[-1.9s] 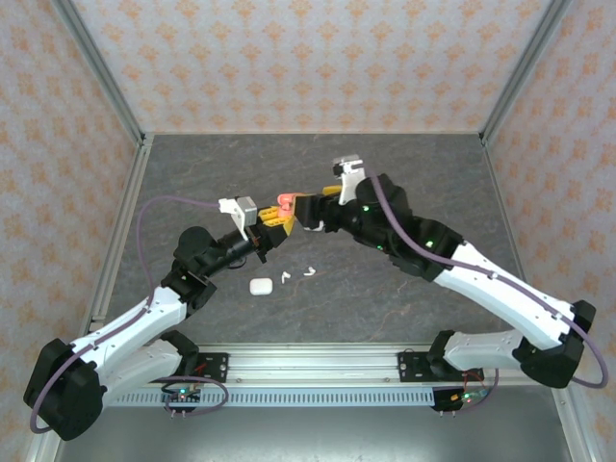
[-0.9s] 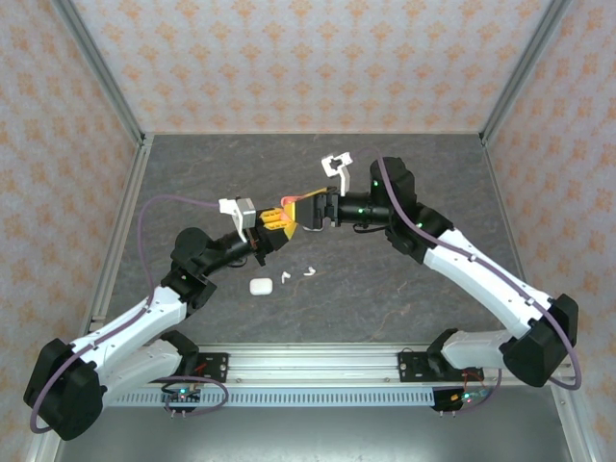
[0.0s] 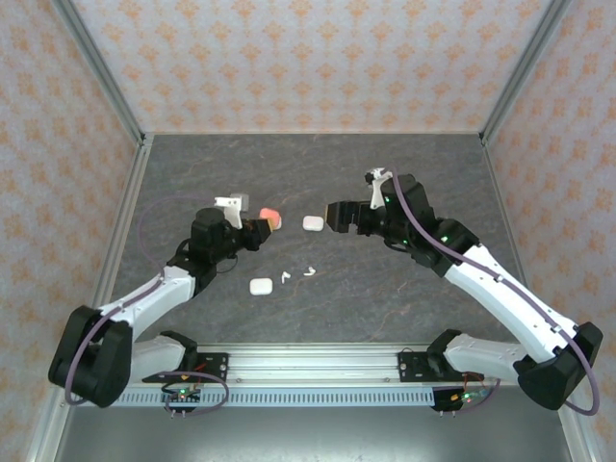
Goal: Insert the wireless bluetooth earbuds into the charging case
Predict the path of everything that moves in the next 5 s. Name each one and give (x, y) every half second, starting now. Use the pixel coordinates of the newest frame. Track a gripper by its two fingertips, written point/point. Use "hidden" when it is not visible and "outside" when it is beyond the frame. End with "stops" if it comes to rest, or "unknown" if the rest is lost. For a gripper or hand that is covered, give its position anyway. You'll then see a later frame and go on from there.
pink charging case: (270, 218) (269, 248) (269, 252) hidden hidden hidden hidden (269, 252) stops
white charging case: (261, 286) (261, 286) (261, 286) (261, 286) (261, 286) (259, 287) hidden hidden hidden (296, 219) (301, 222)
robot's left gripper: (267, 222)/(271, 222) (267, 252)/(270, 250) (257, 257)/(272, 252) (213, 225)/(231, 211) (210, 227)/(227, 211) (211, 228)/(227, 212) (212, 226)/(228, 212) (260, 220)/(272, 217) (288, 226)/(296, 226) (294, 225)/(296, 226) (294, 225)/(296, 227)
robot's right gripper: (331, 209)/(364, 207) (332, 213)/(366, 212) (325, 226)/(358, 221) (275, 289)/(294, 262) (259, 300)/(266, 273) (263, 298)/(266, 280) (274, 282)/(277, 269) (297, 232)/(304, 218) (298, 230)/(305, 216) (298, 232)/(307, 214) (316, 231)/(339, 200)

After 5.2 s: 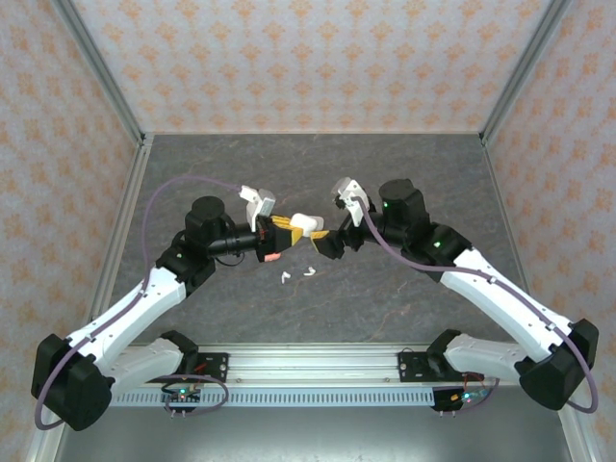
white charging case: (303, 223) (304, 223) (278, 213) (253, 202) (244, 201) (240, 203) (239, 204) (251, 209) (277, 220) (288, 226) (288, 226)
white earbud: (285, 277) (285, 277) (285, 277) (285, 277) hidden hidden hidden (291, 257) (301, 217) (293, 214) (285, 223)
robot's left gripper: (299, 227)/(301, 230) (300, 226)/(302, 229) (298, 226)/(300, 230) (250, 208)/(254, 209) (238, 209)/(242, 210) (237, 209)/(241, 210) (237, 210)/(241, 211) (241, 213)/(245, 214) (276, 226)/(278, 229) (285, 232)/(287, 236) (285, 233)/(288, 236)
robot's right gripper: (313, 233)/(334, 203) (315, 225)/(333, 201) (318, 213)/(337, 191) (309, 242)/(323, 232) (283, 270)/(294, 262) (282, 278)/(292, 271) (283, 278)/(288, 274) (291, 261)/(296, 257) (307, 213)/(312, 208) (296, 216)/(301, 211) (289, 225)/(293, 220)

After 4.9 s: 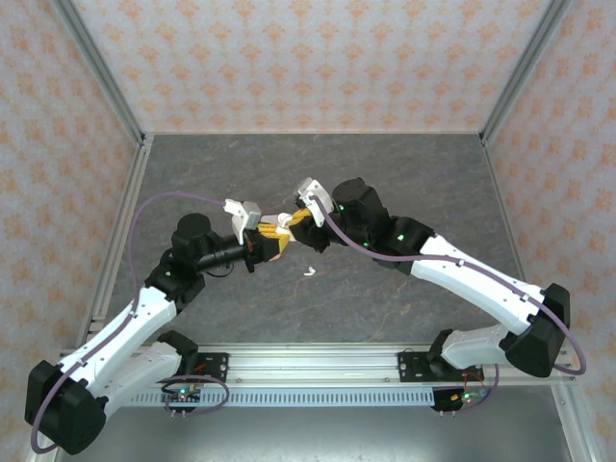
white charging case: (288, 226) (288, 226) (281, 225) (273, 223) (266, 221) (266, 221) (266, 221) (265, 221) (265, 222) (265, 222) (274, 220)
white earbud: (287, 221) (283, 226) (276, 227) (267, 226) (261, 224) (260, 224) (260, 224) (260, 224) (260, 225) (260, 225) (269, 222)
robot's left gripper: (285, 233)/(288, 236) (285, 233)/(287, 237) (280, 232)/(283, 235) (265, 228)/(269, 232) (263, 227)/(266, 231) (262, 228)/(265, 232) (262, 228)/(265, 232) (262, 228)/(265, 232) (261, 228)/(265, 233) (261, 228)/(265, 233) (271, 226)/(274, 230)
robot's right gripper: (290, 223)/(294, 218) (286, 229)/(292, 221) (297, 215)/(312, 201) (314, 231)/(331, 228) (305, 271)/(322, 267) (304, 269)/(322, 264) (311, 274)/(327, 269) (307, 269)/(323, 264) (308, 268)/(319, 265) (311, 266)/(318, 264) (315, 213)/(323, 211)

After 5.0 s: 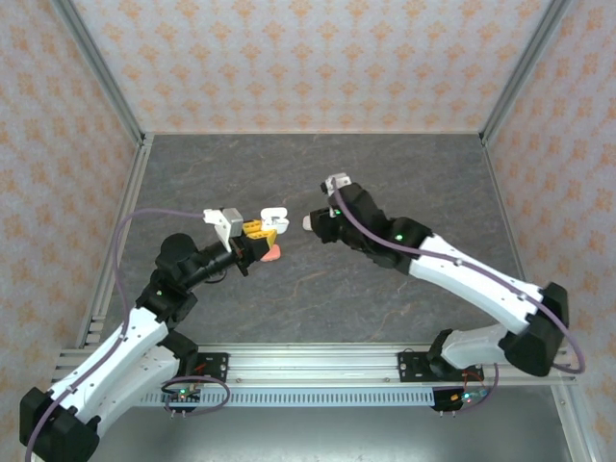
white charging case: (274, 220) (283, 219) (285, 219) (285, 219) (285, 219) (285, 218) (284, 215) (285, 215) (288, 216) (290, 225) (293, 234)
robot's left gripper: (271, 226)/(274, 230) (282, 225)/(285, 229) (283, 225)/(286, 229) (283, 225)/(286, 228) (282, 225)/(285, 228) (282, 224)/(285, 227) (281, 221)/(284, 225) (282, 222)/(285, 225) (286, 222)/(289, 226) (289, 221)/(291, 225) (290, 237)/(293, 238)
robot's right gripper: (315, 214)/(323, 212) (299, 197)/(307, 193) (288, 204)/(295, 199) (291, 210)/(298, 205) (289, 212)/(297, 207) (286, 214)/(298, 208) (286, 212)/(304, 203) (303, 199)/(327, 190) (280, 221)/(294, 211) (291, 222)/(304, 205) (342, 209)/(376, 210)

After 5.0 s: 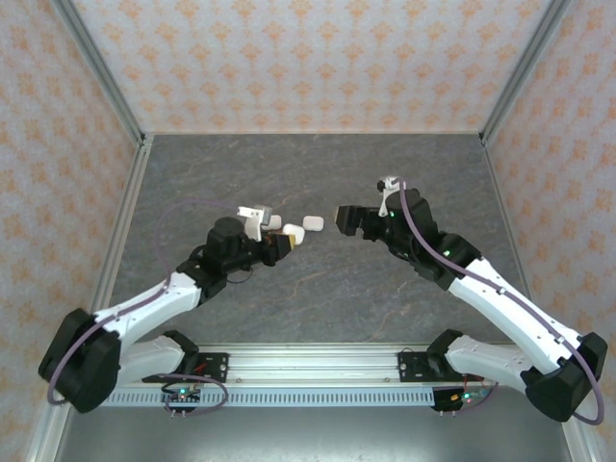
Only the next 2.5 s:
white charging case: (293, 234) (308, 256) stops
robot's left gripper: (290, 238)/(293, 238) (309, 262)/(313, 261) (295, 260)/(313, 257) (220, 210)/(250, 204) (172, 228)/(207, 223) (189, 221)/(222, 221)
robot's right gripper: (343, 210)/(377, 210) (354, 219)/(389, 221) (367, 219)/(403, 222) (422, 223)/(458, 234) (414, 221)/(447, 227) (419, 208)/(450, 216)

